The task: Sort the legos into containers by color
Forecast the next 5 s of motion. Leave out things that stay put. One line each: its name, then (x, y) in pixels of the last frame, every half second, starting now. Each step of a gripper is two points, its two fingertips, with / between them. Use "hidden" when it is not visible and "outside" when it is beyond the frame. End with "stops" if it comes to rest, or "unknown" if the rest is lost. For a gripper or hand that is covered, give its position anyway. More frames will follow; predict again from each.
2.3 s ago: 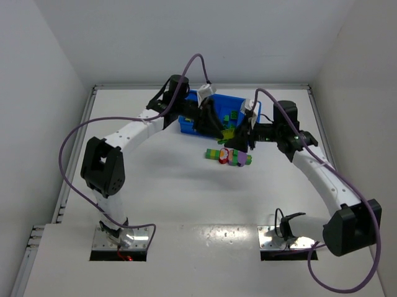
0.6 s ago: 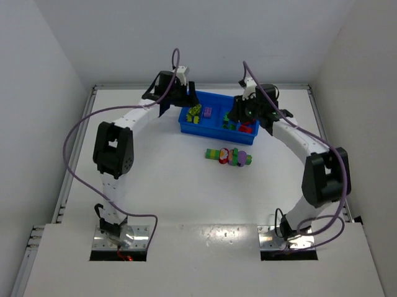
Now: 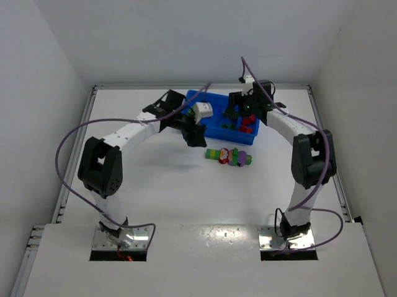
small green brick: (208, 153) hidden hidden (202, 169) hidden hidden hidden hidden (194, 151) (196, 139) (197, 131)
small lime brick: (213, 154) (213, 154) (213, 154) (208, 165) hidden hidden hidden hidden (198, 148) (200, 135) (200, 127)
small green brick: (217, 155) (217, 155) (217, 155) (212, 166) (211, 165) (211, 158) (212, 155) hidden (202, 146) (203, 131) (202, 122)
red flower-print brick: (224, 156) (224, 156) (224, 156) (218, 166) (217, 165) (218, 159) (216, 152) (217, 148) (223, 158) (226, 165) (226, 166)
purple and peach rounded brick: (230, 157) (230, 157) (230, 157) (225, 167) (224, 166) (225, 158) (223, 152) (224, 148) (229, 157) (227, 163) (226, 163)
green leaf-shaped brick: (235, 157) (235, 157) (235, 157) (230, 167) (229, 165) (230, 158) (228, 151) (230, 148) (233, 156) (228, 161) (226, 161)
purple flower-shaped brick: (242, 158) (242, 158) (241, 159) (237, 169) (237, 167) (239, 159) (237, 152) (238, 147) (240, 155) (229, 158) (227, 157)
small green brick: (249, 160) (249, 160) (248, 161) (244, 170) hidden hidden hidden hidden hidden (223, 153) (222, 152)
small green brick: (249, 159) (249, 159) (248, 160) (244, 169) hidden hidden hidden hidden hidden (228, 150) (228, 149)
robot's left gripper: (203, 134)/(207, 146) (214, 154)/(213, 167) (218, 148)/(217, 161) (215, 157)/(214, 163) (207, 165)/(207, 171) (210, 156)/(210, 162) (206, 147)/(207, 154) (198, 145)/(200, 151) (198, 143)/(200, 147) (199, 131)/(201, 132) (199, 119)/(200, 119)
robot's right gripper: (226, 112)/(240, 110) (245, 126)/(262, 117) (248, 151)/(263, 139) (246, 158)/(259, 145) (232, 158)/(243, 148) (230, 162)/(239, 154) (230, 151)/(233, 151) (236, 147)/(237, 149) (236, 163)/(239, 162) (230, 154)/(237, 153) (210, 130)/(215, 133)

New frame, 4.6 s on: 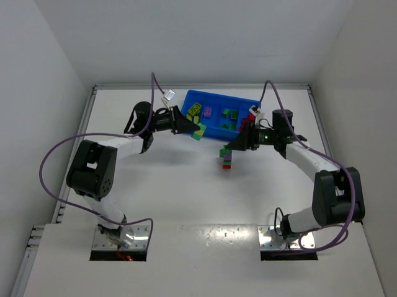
small green brick: (196, 136) (198, 130) (198, 129) (197, 128) (191, 97) (217, 95) (226, 113) (227, 116) stops
small lime brick: (199, 132) (200, 125) (199, 124) (199, 124) (217, 150) (240, 143) (248, 138) (245, 137) (240, 136) (234, 134) (228, 133)
small green brick: (202, 127) (202, 120) (201, 118) (200, 119) (218, 154) (241, 147) (249, 142) (245, 141) (240, 140) (234, 139) (228, 138)
robot's left gripper: (199, 128)/(200, 128) (199, 119)/(200, 118) (199, 120)/(199, 119) (197, 119)/(197, 118) (185, 96)/(185, 95) (213, 92)/(217, 94) (223, 117)/(227, 118) (224, 117)/(228, 118) (224, 122)/(222, 128) (224, 126)/(223, 132) (225, 128)/(223, 134)
robot's right gripper: (226, 147)/(233, 146) (207, 125)/(212, 128) (195, 126)/(198, 127) (196, 129)/(198, 129) (213, 156)/(215, 154) (238, 147)/(242, 145) (247, 142)/(252, 142) (243, 143)/(247, 141) (232, 142)/(233, 139) (225, 139)/(226, 136) (225, 140)/(226, 137)

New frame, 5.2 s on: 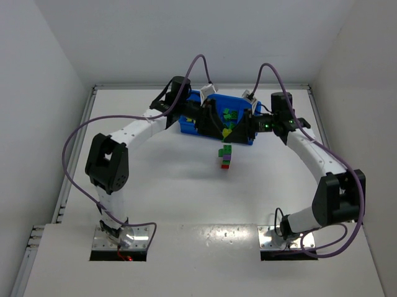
small lime brick: (226, 132) (226, 132) (226, 129) (226, 124) (204, 96) (193, 107) (191, 114) (191, 114) hidden hidden hidden
small green brick: (226, 138) (225, 138) (225, 135) (225, 130) (229, 142) (235, 126) (239, 117) (236, 111) (229, 122) stops
robot's left gripper: (227, 131)/(224, 138) (226, 133)/(225, 136) (226, 131)/(225, 134) (224, 121)/(223, 123) (196, 86)/(199, 87) (184, 101)/(190, 102) (180, 108)/(193, 109) (177, 106)/(193, 106) (186, 113)/(199, 120) (217, 138)/(220, 152) (228, 138)/(228, 155)
robot's right gripper: (224, 139)/(225, 136) (224, 139)/(225, 136) (224, 137)/(225, 134) (224, 132)/(225, 129) (228, 149)/(230, 146) (234, 128)/(238, 127) (240, 117)/(245, 117) (237, 110)/(242, 109) (223, 111)/(237, 108) (251, 107)/(268, 104) (262, 148)/(279, 143)

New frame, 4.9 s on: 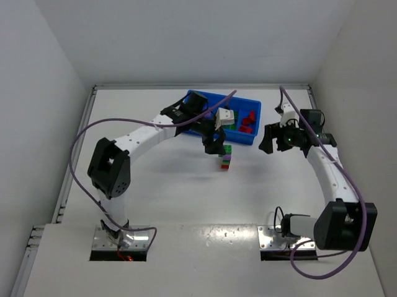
red flower-print brick: (225, 166) (225, 166) (228, 163) (232, 156) (240, 145) hidden hidden hidden hidden (249, 174) (249, 174)
purple and peach rounded brick: (226, 163) (226, 163) (228, 160) (230, 153) hidden hidden (237, 153) (239, 157) (241, 163) (244, 169) (244, 170)
green leaf-shaped brick: (226, 161) (226, 161) (228, 157) (229, 148) (232, 135) (234, 129) (234, 140) (235, 153) (237, 160) (239, 168) (239, 168)
purple flower-shaped brick: (227, 157) (227, 157) (227, 152) (226, 141) (228, 128) (228, 121) (224, 114) hidden hidden hidden hidden
small green brick: (221, 152) hidden hidden (222, 142) (223, 129) (223, 120) (218, 112) (208, 117) (196, 131) (183, 145) (182, 146)
small green brick: (228, 149) hidden hidden (225, 132) (225, 121) (224, 114) (219, 107) hidden hidden hidden hidden
robot's left gripper: (225, 137)/(226, 154) (232, 141)/(231, 157) (231, 147)/(231, 153) (225, 130)/(226, 133) (225, 118)/(227, 119) (225, 114)/(226, 114) (216, 102)/(218, 102) (212, 118)/(214, 117) (209, 115)/(211, 114) stops
robot's right gripper: (260, 146)/(276, 141) (266, 147)/(283, 142) (266, 147)/(281, 143) (247, 150)/(259, 144) (232, 144)/(248, 133) (235, 135)/(241, 130) (241, 143)/(247, 138) (230, 166)/(235, 161) (222, 152)/(234, 139) (207, 132)/(220, 117) (214, 133)/(218, 127)

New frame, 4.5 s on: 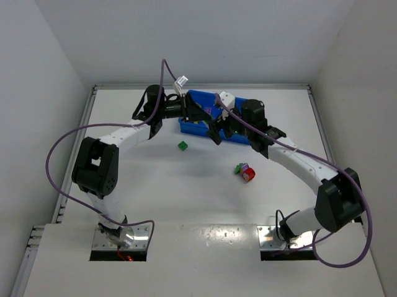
purple flower-shaped brick: hidden hidden hidden hidden (234, 111) (217, 111) (211, 117) (212, 122) stops
robot's left gripper: (209, 117)/(211, 117) (208, 116)/(210, 115) (225, 101)/(228, 101) (231, 117)/(235, 118) (219, 98)/(232, 100) (165, 99)/(181, 104) (170, 128)/(186, 137) (177, 141)/(189, 151) (184, 143)/(190, 151) (188, 146)/(191, 151) (216, 99)/(220, 103)
robot's right gripper: (206, 132)/(219, 118) (215, 134)/(220, 128) (250, 134)/(257, 130) (262, 126)/(269, 124) (244, 123)/(250, 121) (209, 105)/(214, 103) (203, 114)/(215, 110) (225, 98)/(239, 94) (244, 107)/(259, 104) (251, 109)/(266, 107) (253, 150)/(265, 144)

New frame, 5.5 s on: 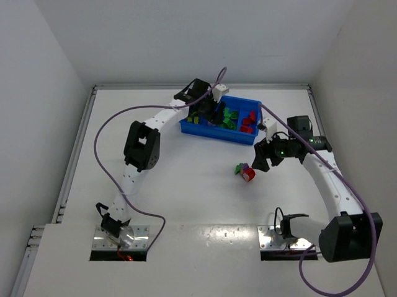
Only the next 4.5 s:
red flower-print brick: (249, 174) (249, 174) (248, 175) (246, 175) (242, 172) (228, 157) (213, 158) (218, 165) stops
purple and peach rounded brick: (244, 170) hidden hidden (242, 171) (238, 168) (224, 156) (214, 162) (224, 166) stops
green leaf-shaped brick: (239, 168) (239, 168) (239, 168) (238, 167) (233, 164) (220, 154) (212, 167) hidden hidden (231, 165)
robot's left gripper: (215, 117)/(222, 123) (202, 113)/(215, 120) (185, 94)/(200, 101) (179, 104)/(194, 108) (192, 130)/(200, 133) (212, 141)/(215, 144) (210, 141)/(215, 144) (208, 140)/(213, 144) (201, 140)/(209, 145) (198, 138)/(206, 143)
robot's right gripper: (252, 166)/(262, 157) (242, 177)/(249, 166) (244, 174)/(252, 165) (248, 180)/(251, 175) (245, 176)/(248, 171) (231, 155)/(233, 149) (225, 151)/(225, 151) (224, 165)/(229, 150) (226, 170)/(232, 154) (234, 165)/(238, 152)

